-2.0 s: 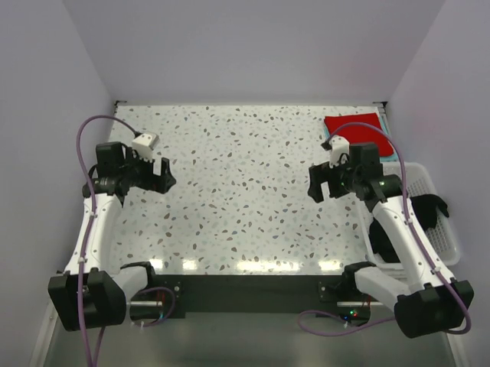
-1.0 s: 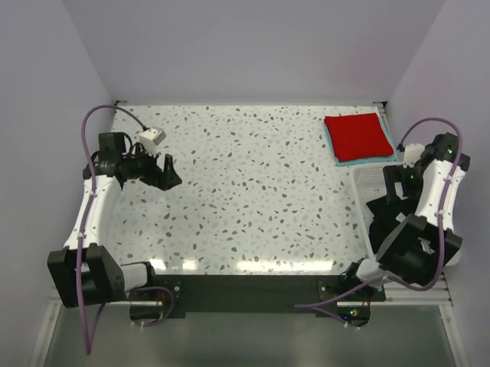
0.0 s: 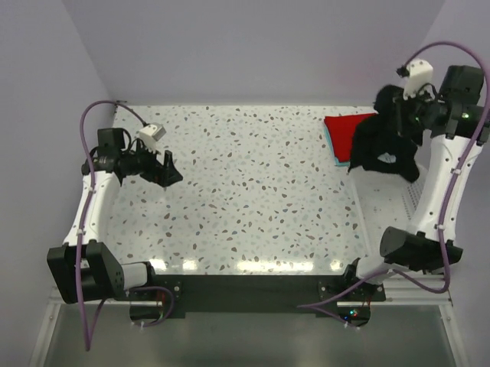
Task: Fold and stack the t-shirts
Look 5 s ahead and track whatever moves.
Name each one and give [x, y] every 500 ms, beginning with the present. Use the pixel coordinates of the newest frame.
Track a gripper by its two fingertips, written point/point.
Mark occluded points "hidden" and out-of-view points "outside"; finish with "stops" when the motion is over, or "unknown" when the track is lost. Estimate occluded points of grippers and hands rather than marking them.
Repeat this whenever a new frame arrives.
black t-shirt: [385, 141] [259, 152] [236, 193] [236, 193] [236, 193] [236, 193] [236, 193] [236, 193] [236, 193] [221, 189] [224, 190]
robot's left gripper: [164, 167]/[182, 177] [160, 159]/[180, 169] [162, 166]/[179, 181] [179, 188]/[189, 199] [175, 188]/[182, 199] [182, 185]/[183, 186] [184, 179]/[188, 188] [184, 185]/[188, 195] [184, 194]/[184, 194] [160, 160]/[160, 160] [159, 192]/[159, 192]
robot's right gripper: [390, 125]/[392, 124] [318, 115]/[340, 107] [303, 181]/[321, 171] [293, 192]/[308, 179] [278, 154]/[293, 146] [268, 142]/[281, 135] [271, 149]/[284, 143] [272, 147]/[286, 141] [271, 146]/[285, 140] [267, 146]/[277, 142] [251, 150]/[261, 144]

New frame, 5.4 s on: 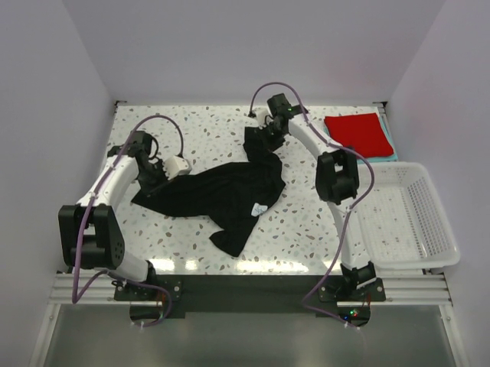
black t-shirt: [227, 191] [233, 193] [234, 202] [234, 202] [233, 201] [235, 187] [234, 166] [232, 146] [219, 102] [219, 69] [236, 151]
robot's left gripper: [158, 192]/[158, 192] [149, 199]/[149, 199] [147, 201]/[147, 201] [155, 192]/[155, 192] [155, 184]/[155, 184] [147, 167]/[147, 167] [130, 156]/[130, 156] [101, 100]/[101, 100] [102, 40]/[102, 40] [81, 25]/[81, 25] [148, 183]/[148, 184]
robot's right gripper: [265, 155]/[265, 155] [313, 165]/[313, 165] [311, 173]/[322, 168] [284, 163]/[296, 156] [284, 161]/[287, 159] [296, 139]/[296, 139] [323, 113]/[323, 113] [337, 87]/[337, 87] [314, 32]/[314, 32] [337, 9]/[337, 9] [300, 185]/[308, 168]

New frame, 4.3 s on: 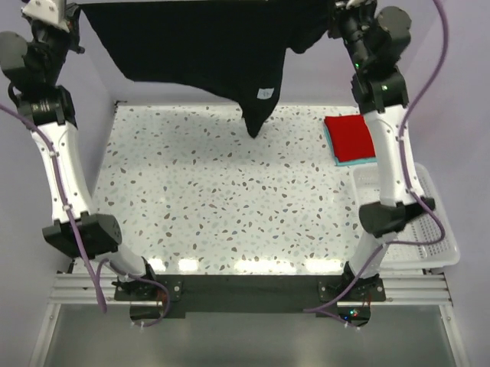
black t-shirt: [214, 41] [230, 124] [235, 169] [232, 178] [228, 184] stops
robot's left gripper: [76, 5]/[76, 5] [141, 158]/[141, 158] [140, 197]/[146, 213] [147, 203]/[153, 213] [140, 205]/[143, 209] [134, 205]/[139, 212] [148, 153]/[156, 158] [148, 168]/[154, 170] [143, 163]/[154, 169] [141, 207]/[147, 219] [142, 223]/[146, 237]
robot's right gripper: outside [306, 148]/[306, 148] [303, 201]/[311, 177] [296, 214]/[301, 204] [293, 233]/[296, 224] [284, 217]/[288, 208] [291, 154]/[295, 152] [292, 150]/[297, 147] [286, 143]/[299, 135] [294, 212]/[298, 194] [297, 250]/[298, 235]

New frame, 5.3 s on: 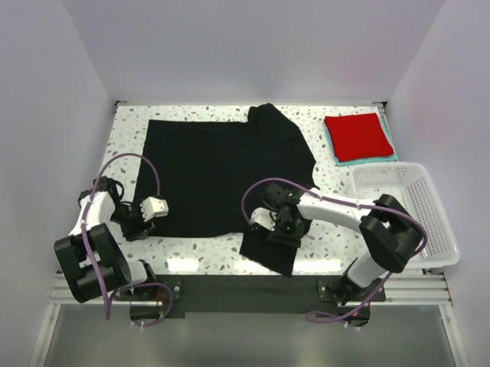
black t-shirt: [227, 183] [227, 184] [227, 183] [227, 182] [227, 183] [227, 181] [228, 175] [230, 168] [230, 166] stops
robot's left gripper: [142, 223]/[146, 237] [144, 227]/[145, 238] [144, 231]/[144, 231] [142, 227]/[143, 235] [143, 234]/[143, 239] [140, 224]/[140, 224] [139, 203]/[139, 203] [144, 190]/[144, 190] [147, 184]/[147, 184] stops
robot's right gripper: [293, 248]/[295, 236] [296, 245]/[296, 245] [297, 241]/[297, 241] [302, 231]/[302, 231] [302, 232]/[302, 232] [305, 224]/[305, 224] [304, 208]/[304, 208] [302, 195]/[302, 195] [300, 187]/[300, 187] [298, 181]/[298, 181] [296, 176]/[296, 176]

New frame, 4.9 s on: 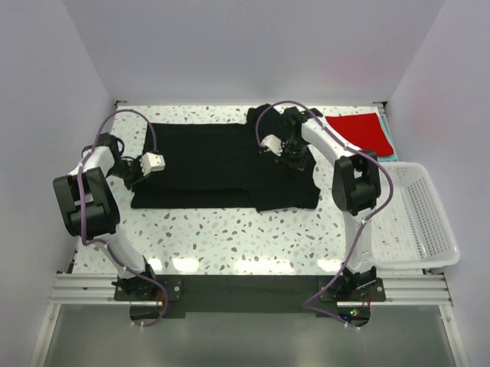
black t-shirt: [230, 164] [229, 164] [229, 164] [229, 164] [229, 164] [229, 164] [228, 164] [227, 167] [227, 175] stops
robot's left gripper: [147, 184]/[147, 184] [147, 185]/[147, 185] [137, 172]/[142, 180] [132, 195]/[141, 200] [133, 199]/[142, 202] [135, 202]/[142, 204] [140, 204]/[140, 204] [133, 208]/[133, 208] [127, 200]/[133, 205] [230, 161]/[232, 175] [282, 180]/[283, 191]
robot's right gripper: [296, 177]/[296, 177] [295, 172]/[295, 172] [295, 174]/[300, 165] [314, 198]/[323, 194] [310, 202]/[318, 198] [311, 204]/[315, 202] [313, 198]/[313, 198] [318, 204]/[318, 204] [316, 216]/[320, 213] [314, 205]/[318, 203] [314, 204]/[316, 204]

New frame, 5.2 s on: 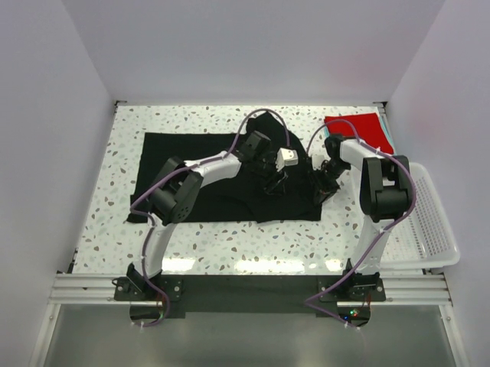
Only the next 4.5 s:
robot's left gripper: [283, 183]/[285, 194] [289, 192]/[289, 195] [290, 188]/[290, 188] [287, 182]/[287, 182] [285, 180]/[285, 180] [270, 176]/[272, 187] [267, 206]/[265, 221] [263, 208]/[262, 215] [260, 197]/[260, 198] [259, 167]/[260, 167]
robot's right gripper: [315, 205]/[317, 205] [315, 205]/[317, 205] [315, 206]/[317, 205] [315, 206]/[317, 206] [316, 205]/[318, 205] [318, 195]/[324, 194] [315, 209]/[321, 208] [317, 212]/[321, 211] [321, 213]/[321, 212] [322, 213]/[322, 213]

